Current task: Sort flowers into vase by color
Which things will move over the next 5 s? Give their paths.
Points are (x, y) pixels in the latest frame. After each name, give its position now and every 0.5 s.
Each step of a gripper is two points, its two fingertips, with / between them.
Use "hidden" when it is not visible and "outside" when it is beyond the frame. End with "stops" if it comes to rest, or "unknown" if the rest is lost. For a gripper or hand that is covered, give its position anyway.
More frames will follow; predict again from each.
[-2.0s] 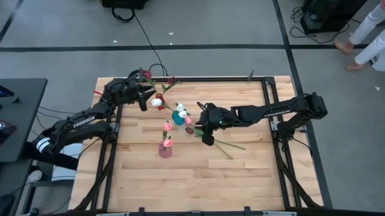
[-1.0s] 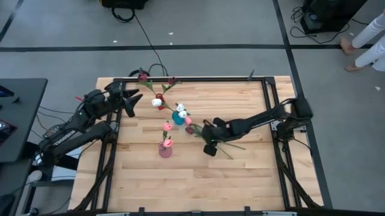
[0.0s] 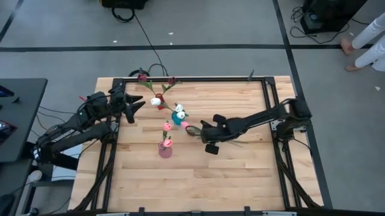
pink tulip: (205, 133) (200, 133) (188, 142) (169, 152) (152, 155) (135, 158) (133, 155) (144, 146) (150, 141) (153, 139) (153, 139)
robot's left gripper: (143, 97)/(145, 102) (146, 106)/(146, 112) (146, 111)/(145, 117) (146, 109)/(145, 115) (146, 109)/(145, 115) (147, 110)/(146, 116) (147, 112)/(145, 118) stops
robot's right gripper: (209, 135)/(209, 135) (211, 136)/(211, 136) (196, 144)/(196, 144) (170, 159)/(170, 159) (145, 164)/(145, 164) (141, 160)/(141, 160) (142, 149)/(142, 149) (153, 145)/(153, 144) (156, 145)/(160, 138) (170, 157)/(173, 147) (199, 157)/(200, 149)

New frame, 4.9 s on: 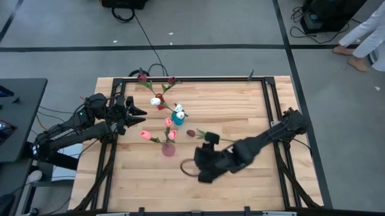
dark red tulip: (211, 137) (211, 137) (211, 137) (211, 136) (205, 126) (199, 106) (186, 86) (173, 66) (168, 62) (159, 60) (125, 56)
white tulip: (180, 116) (180, 116) (180, 116) (180, 116) (178, 115) (166, 113) stops
robot's left gripper: (147, 114)/(145, 119) (147, 114)/(146, 120) (147, 114)/(146, 120) (147, 113)/(146, 119) (145, 112)/(144, 117) (147, 101)/(145, 108) (160, 91)/(158, 99) (171, 78)/(170, 87) (172, 73)/(171, 81) (171, 75)/(171, 75) (138, 72)/(138, 72)
robot's right gripper: (194, 161)/(196, 153) (212, 145)/(214, 139) (215, 141)/(217, 136) (216, 139)/(216, 138) (207, 133)/(207, 133) (202, 115)/(202, 115) (183, 92)/(183, 92) (171, 76)/(171, 76) (170, 72)/(170, 72) (168, 74)/(168, 72) (185, 81)/(186, 76)

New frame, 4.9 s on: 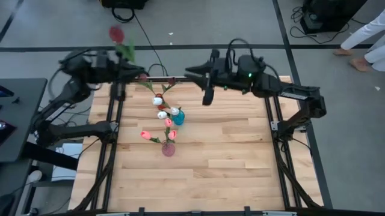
dark red tulip: (126, 53) (123, 70) (136, 72) (149, 74) (156, 77) (158, 81) (161, 86) (164, 89) stops
robot's left gripper: (144, 69)/(144, 70) (138, 83)/(138, 83) (149, 84)/(149, 85) (157, 86)/(157, 86) (161, 84)/(161, 84) (163, 86)/(163, 87) (162, 91)/(164, 94) (158, 94)/(160, 98) (159, 105)/(161, 109) (154, 112)/(155, 118) (153, 122)/(154, 128)
robot's right gripper: (184, 75)/(185, 70) (188, 93)/(190, 88) (188, 109)/(189, 104) (189, 114)/(190, 109) (189, 120)/(190, 115) (190, 124)/(191, 118) (190, 124)/(191, 119) (204, 120)/(205, 115) (223, 117)/(224, 113) (240, 112)/(240, 108) (241, 114)/(241, 110)

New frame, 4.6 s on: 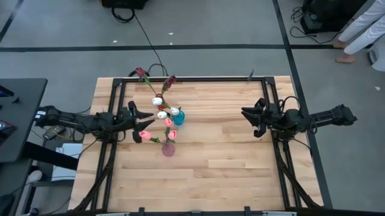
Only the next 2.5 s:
robot's left gripper: (154, 114)/(155, 120) (153, 123)/(153, 128) stops

